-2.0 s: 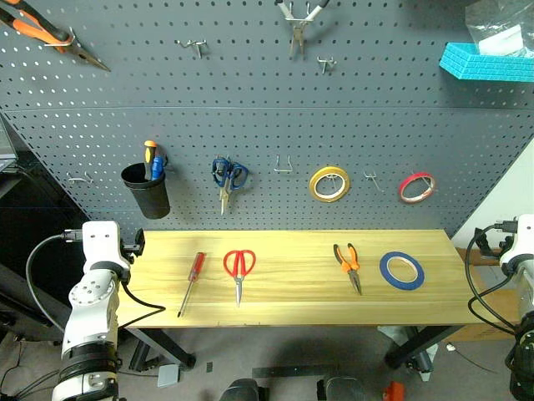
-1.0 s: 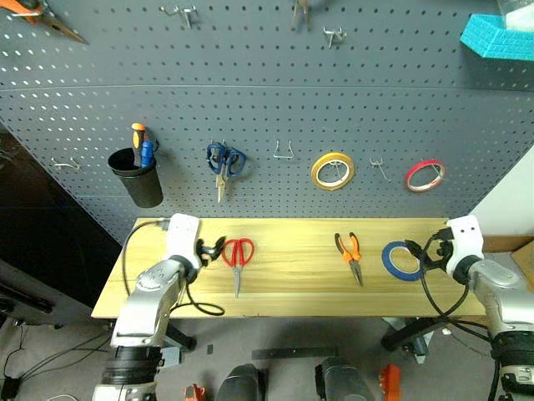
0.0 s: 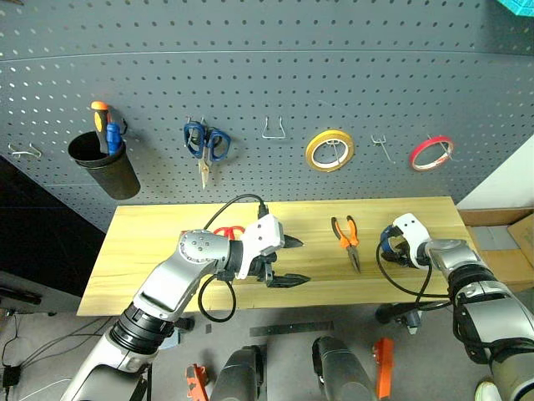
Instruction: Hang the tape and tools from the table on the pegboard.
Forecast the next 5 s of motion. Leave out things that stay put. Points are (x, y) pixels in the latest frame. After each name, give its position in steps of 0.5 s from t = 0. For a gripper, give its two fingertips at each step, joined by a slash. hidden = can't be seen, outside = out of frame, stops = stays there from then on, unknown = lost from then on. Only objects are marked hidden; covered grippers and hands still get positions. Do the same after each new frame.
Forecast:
blue tape roll: (402, 243) (405, 244) (404, 209) (400, 170) (378, 156) (372, 151) (369, 149) (367, 147) (369, 147) (372, 148) (375, 150)
orange and black pliers: (347, 241) (350, 241) (345, 238) (345, 238) (343, 237) (339, 233) (336, 228) (333, 223) (302, 166) (268, 97) (261, 86)
left gripper: (304, 244)/(311, 279) (302, 237)/(309, 272) (291, 210)/(304, 242) (298, 206)/(311, 241) (282, 209)/(295, 242) (257, 217)/(268, 248) (245, 214)/(258, 244) (233, 212)/(248, 240) (206, 182)/(230, 205) (185, 155)/(216, 174) (185, 139)/(219, 156)
right gripper: (385, 253)/(404, 246) (394, 258)/(402, 254) (388, 231)/(396, 227) (380, 188)/(389, 185) (341, 224)/(366, 217) (328, 234)/(351, 227) (327, 229)/(344, 225) (326, 225)/(337, 223) (297, 174)/(308, 171) (262, 108)/(274, 104) (255, 101)/(267, 98)

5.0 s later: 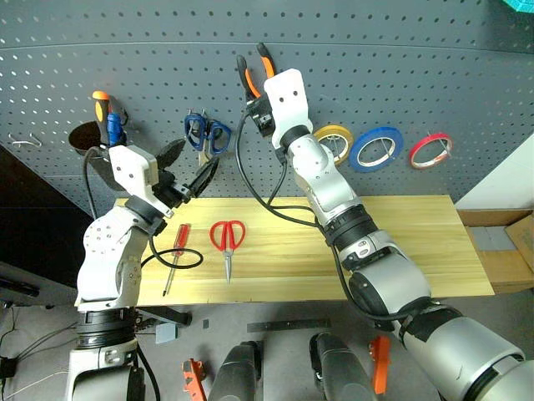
orange and black pliers: (261, 86) (271, 109) (272, 110) (276, 112) (274, 112) (272, 111) (272, 111) (276, 111) (276, 111) (273, 111) (271, 110)
red scissors: (228, 245) (228, 245) (226, 245) (229, 244) (227, 244) (225, 229) (204, 209) (186, 170) (203, 151) (202, 147) (200, 148)
left gripper: (185, 139)/(219, 156) (194, 146)/(225, 164) (189, 189)/(223, 199) (192, 259)/(227, 265) (219, 253)/(229, 253) (218, 241)/(224, 241) (194, 226)/(201, 226) (173, 190)/(182, 193) (188, 176)/(202, 181) (177, 199)/(212, 212) (151, 241)/(185, 244)
right gripper: (255, 101)/(267, 98) (262, 119)/(275, 116) (259, 176)/(289, 155) (245, 242)/(268, 211) (246, 243)/(269, 212) (250, 240)/(274, 209) (259, 243)/(282, 209) (246, 211)/(272, 170) (247, 207)/(274, 167) (246, 216)/(273, 180) (229, 249)/(251, 222)

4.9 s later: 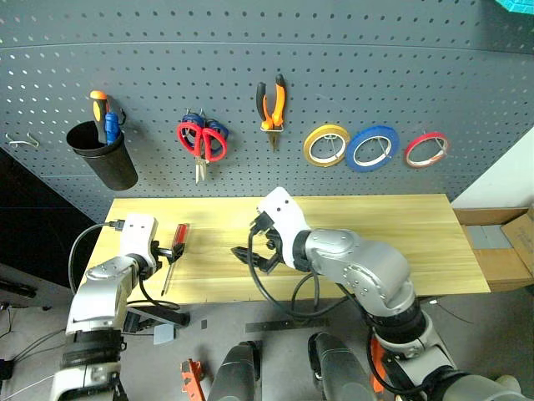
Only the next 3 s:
blue tape roll: (372, 149) (371, 146) (370, 145) (371, 144) (374, 149) (371, 154) (368, 159)
orange and black pliers: (272, 110) (267, 108) (266, 107) (266, 105) (275, 109) (275, 115) (274, 122)
red scissors: (201, 148) (195, 146) (189, 147) (189, 145) (200, 144) (203, 148) (204, 153)
red screwdriver: (174, 256) (170, 257) (168, 255) (146, 221) (82, 89) (75, 78) (95, 131)
left gripper: (150, 240)/(184, 244) (153, 244)/(186, 245) (166, 241)/(177, 241) (142, 205)/(156, 205) (67, 75)/(92, 74) (53, 59)/(82, 58) (51, 73)/(92, 73)
right gripper: (231, 249)/(255, 222) (219, 248)/(239, 222) (222, 240)/(243, 213) (223, 213)/(249, 178) (209, 196)/(233, 147) (206, 184)/(230, 133) (208, 178)/(233, 128)

